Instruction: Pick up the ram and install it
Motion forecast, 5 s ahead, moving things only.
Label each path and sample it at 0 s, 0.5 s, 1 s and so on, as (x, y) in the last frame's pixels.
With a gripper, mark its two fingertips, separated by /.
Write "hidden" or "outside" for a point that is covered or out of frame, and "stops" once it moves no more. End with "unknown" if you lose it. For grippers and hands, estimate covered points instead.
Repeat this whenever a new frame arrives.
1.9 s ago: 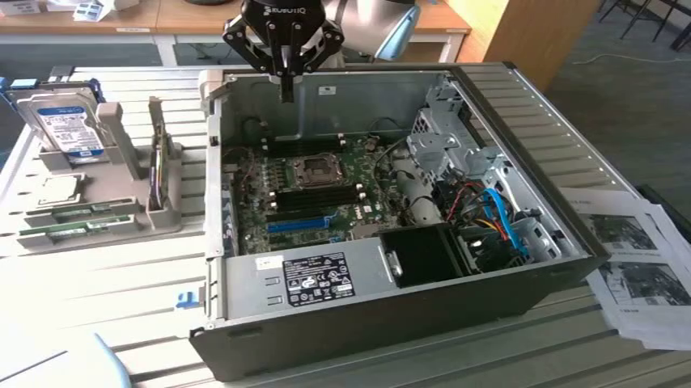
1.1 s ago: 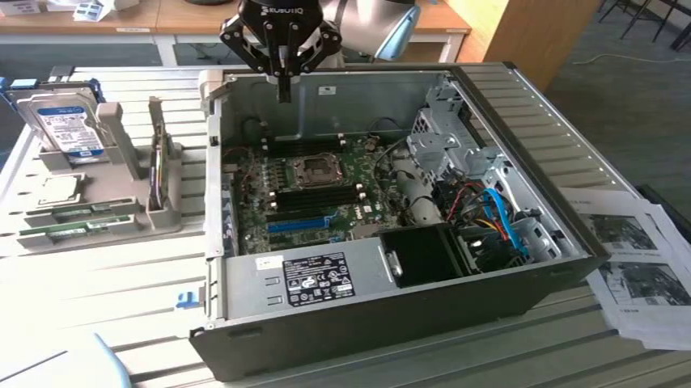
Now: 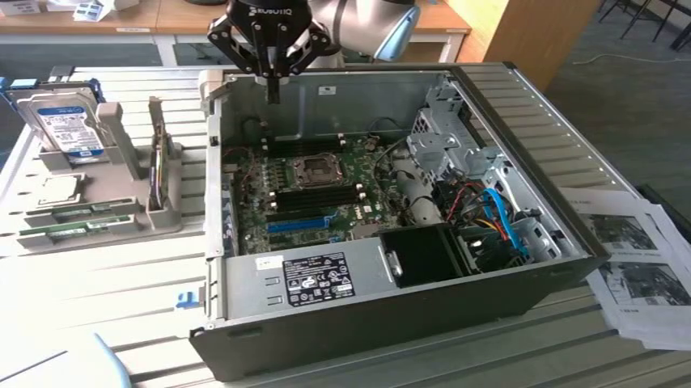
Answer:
black Robotiq gripper: (271, 102)/(276, 102) (264, 103)/(270, 103) (257, 103)/(263, 103) (250, 104)/(256, 104) (242, 105)/(248, 105) (233, 106)/(239, 106) (226, 106)/(232, 106) (217, 107)/(223, 107) (208, 107)/(215, 107) (200, 108)/(206, 108) (190, 109)/(197, 109)

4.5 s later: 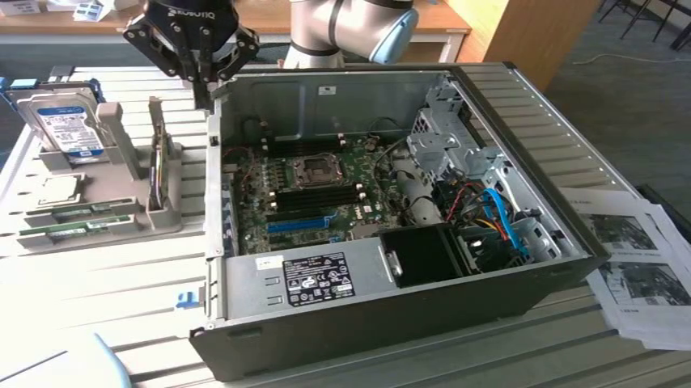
black Robotiq gripper: (200, 108)/(206, 108) (190, 109)/(197, 109) (181, 109)/(187, 109) (172, 110)/(178, 110) (170, 110)/(177, 110) (170, 110)/(176, 110) (167, 110)/(174, 110) (164, 110)/(170, 110) (160, 111)/(166, 111) (156, 111)/(163, 111) (151, 111)/(157, 111)

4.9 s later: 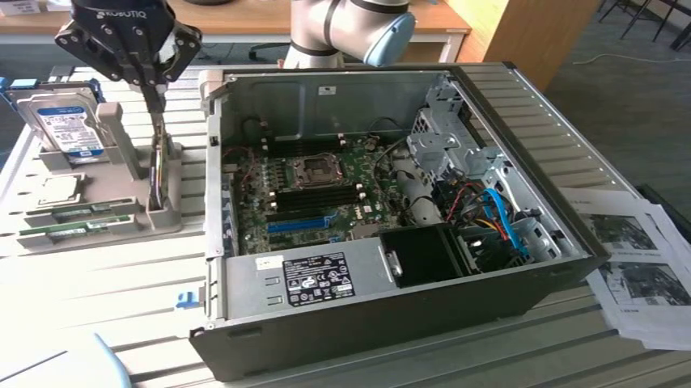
black Robotiq gripper: (153, 111)/(160, 111) (142, 112)/(148, 112) (130, 112)/(136, 112) (118, 112)/(124, 112) (105, 113)/(112, 113) (94, 114)/(101, 114) (84, 114)/(90, 114) (73, 114)/(79, 114) (58, 115)/(64, 115) (44, 116)/(50, 116) (30, 116)/(37, 116)

